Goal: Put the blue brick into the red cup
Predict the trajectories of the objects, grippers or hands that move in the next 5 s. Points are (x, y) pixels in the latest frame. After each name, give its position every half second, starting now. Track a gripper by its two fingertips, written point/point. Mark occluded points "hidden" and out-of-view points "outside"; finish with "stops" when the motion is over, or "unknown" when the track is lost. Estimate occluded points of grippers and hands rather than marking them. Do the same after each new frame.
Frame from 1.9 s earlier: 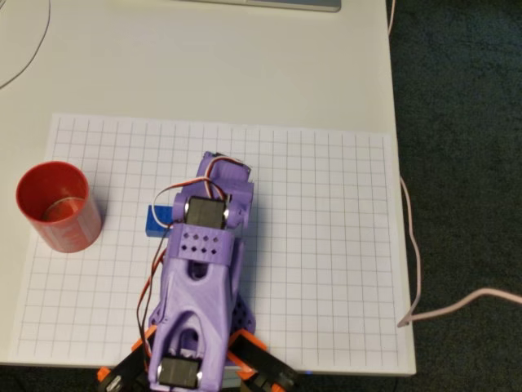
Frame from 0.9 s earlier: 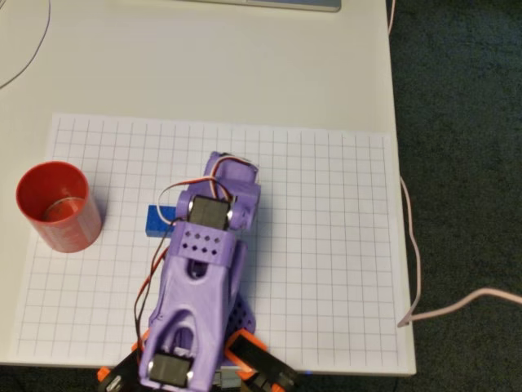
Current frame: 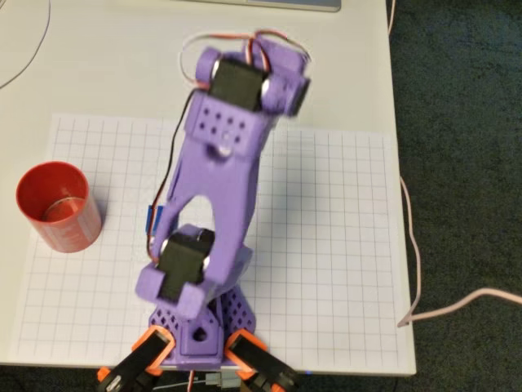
gripper: (278, 90)/(278, 90) (193, 115)/(193, 115) (141, 153)/(141, 153) (139, 164)/(139, 164) (153, 184)/(153, 184) (161, 207)/(161, 207) (153, 218)/(182, 167) (142, 236)/(170, 187) (152, 240)/(180, 191) (139, 246)/(165, 199) (154, 242)/(168, 220)

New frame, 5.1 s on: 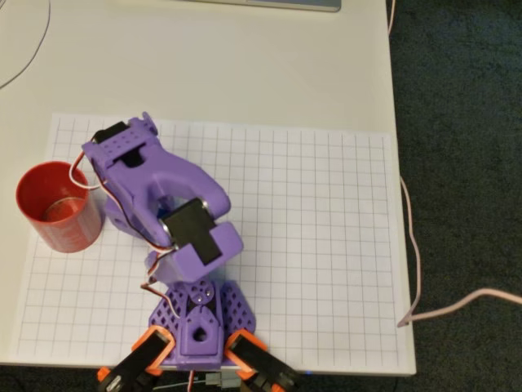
blue brick: (165, 221) (177, 215) hidden hidden hidden hidden hidden (60, 217) stops
gripper: (153, 242)/(166, 223) (163, 228)/(179, 212) (179, 159)/(198, 145) (91, 116)/(100, 92) (26, 178)/(29, 150) (35, 196)/(38, 169) (35, 202)/(38, 175) (35, 199)/(38, 118) (38, 202)/(43, 170) (41, 171)/(41, 171) (175, 87)/(177, 83)

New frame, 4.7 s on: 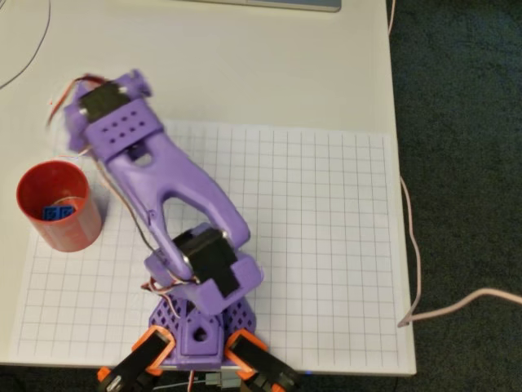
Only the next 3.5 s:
gripper: (83, 137)/(84, 136) (221, 77)/(224, 68) (184, 141)/(185, 117) (195, 171)/(194, 148) (201, 183)/(201, 183) stops

